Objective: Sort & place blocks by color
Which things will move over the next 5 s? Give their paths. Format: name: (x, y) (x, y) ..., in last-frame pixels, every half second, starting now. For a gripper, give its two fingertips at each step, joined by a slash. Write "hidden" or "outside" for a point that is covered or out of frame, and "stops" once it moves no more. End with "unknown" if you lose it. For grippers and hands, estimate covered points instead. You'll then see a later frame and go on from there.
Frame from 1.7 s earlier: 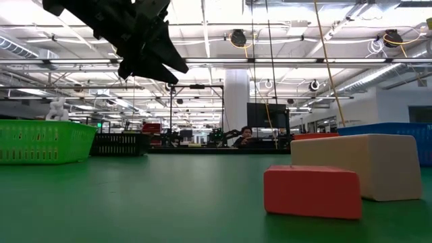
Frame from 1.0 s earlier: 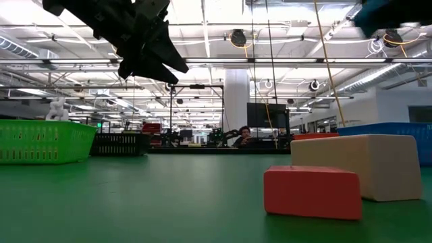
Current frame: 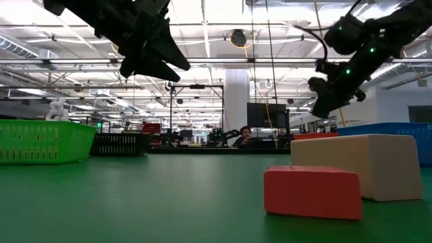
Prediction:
red block: (313, 192) (313, 192) (313, 192) (313, 192) (313, 192) (313, 192) (313, 192) (313, 192) (330, 181) (337, 177) (361, 176)
robot's left gripper: (180, 80)/(190, 69) (182, 79)/(191, 68) (182, 79)/(191, 68) (192, 62)/(200, 44) (212, 43)/(216, 15) (255, 75)/(262, 45) (273, 51)/(276, 11) (276, 145)/(290, 148) (288, 151)/(315, 149) (292, 166)/(309, 167) (307, 167)/(311, 166)
robot's right gripper: (311, 122)/(314, 122) (312, 127)/(319, 127) (285, 101)/(289, 110) (288, 60)/(282, 75) (297, 61)/(288, 77) stops

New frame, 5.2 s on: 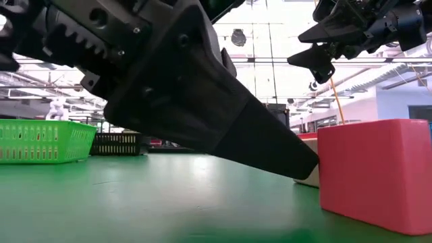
red block: (376, 175) (379, 176) (400, 177) (400, 177) (401, 176) (397, 150) (342, 44) (309, 22) (313, 33) (315, 25) (313, 37)
robot's left gripper: (309, 167)/(310, 166) (333, 120)/(357, 82) (349, 86)/outside (369, 118)/(384, 92) (404, 163)/(424, 185) (413, 152)/(422, 153) outside (303, 32)/(309, 26) (307, 32)/(312, 25) (308, 24)/(313, 18) (306, 31)/(320, 10)
robot's right gripper: (296, 59)/(287, 75) (296, 59)/(287, 75) (296, 59)/(287, 75) (296, 59)/(287, 75) (296, 59)/(287, 75) (296, 59)/(287, 75) (295, 56)/(286, 73) (309, 27)/(298, 55) (321, 23)/(302, 48) (306, 31)/(302, 38) (302, 43)/(301, 46)

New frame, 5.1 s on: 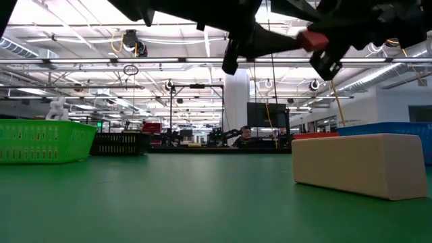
red block: (313, 40) (365, 97) hidden hidden hidden hidden hidden hidden hidden hidden hidden
beige block: (360, 165) (360, 165) (360, 165) (360, 165) (361, 165) (372, 166) (398, 169) (398, 169) (398, 169) (399, 168) (401, 166)
robot's left gripper: (303, 39)/(321, 13) (289, 96)/(311, 64) (288, 97)/(301, 76) (297, 86)/(290, 76) (319, 102)/(307, 100) (326, 166)/(314, 179) (331, 165)/(327, 170) (333, 129)/(338, 123) (356, 70)/(402, 36) (388, 134)/outside (361, 166)/(427, 170)
robot's right gripper: (302, 57)/(301, 59) (351, 117)/(351, 119) (399, 128)/(397, 131) (375, 107)/(369, 125) (333, 71)/(327, 97) (322, 57)/(316, 86) (322, 57)/(316, 86) (322, 57)/(316, 86) (322, 57)/(316, 86) (321, 55)/(315, 84) (320, 53)/(314, 83)

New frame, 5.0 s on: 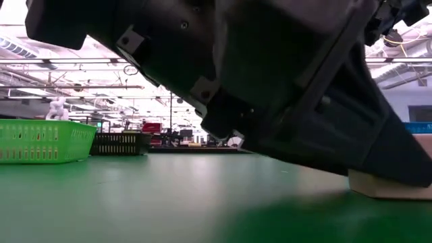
beige block: (401, 167) (408, 147) (393, 96) (295, 62) (152, 77) (83, 62) (59, 69) (39, 98) (30, 119) hidden hidden
robot's left gripper: (361, 165)/(428, 169) (387, 161)/(427, 162) (381, 95)/(412, 84) (269, 64)/(281, 52) (139, 73)/(145, 69) (69, 53)/(74, 54) (43, 58)/(49, 58) (26, 91)/(32, 92) (18, 112)/(25, 113) (17, 111)/(26, 114) (69, 82)/(73, 74)
robot's right gripper: (320, 53)/(314, 83) (320, 53)/(314, 83) (320, 53)/(314, 83) (313, 42)/(306, 73) (309, 35)/(304, 68) (309, 35)/(304, 68) (305, 26)/(299, 60) (304, 21)/(297, 56) stops

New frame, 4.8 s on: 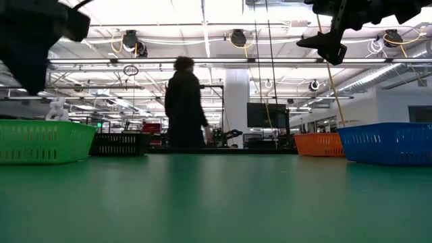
robot's left gripper: (31, 97)/(39, 94) (147, 26)/(145, 13) (177, 33)/(171, 21) (165, 49)/(161, 37) (137, 63)/(131, 51) (134, 76)/(128, 65) stops
robot's right gripper: (304, 22)/(297, 56) (304, 21)/(297, 56) (303, 21)/(297, 56) (304, 21)/(297, 56) (304, 21)/(297, 56) (304, 21)/(297, 56) (304, 21)/(297, 56) (299, 13)/(293, 45) (353, 1)/(326, 34) outside/(335, 21) outside/(335, 22)

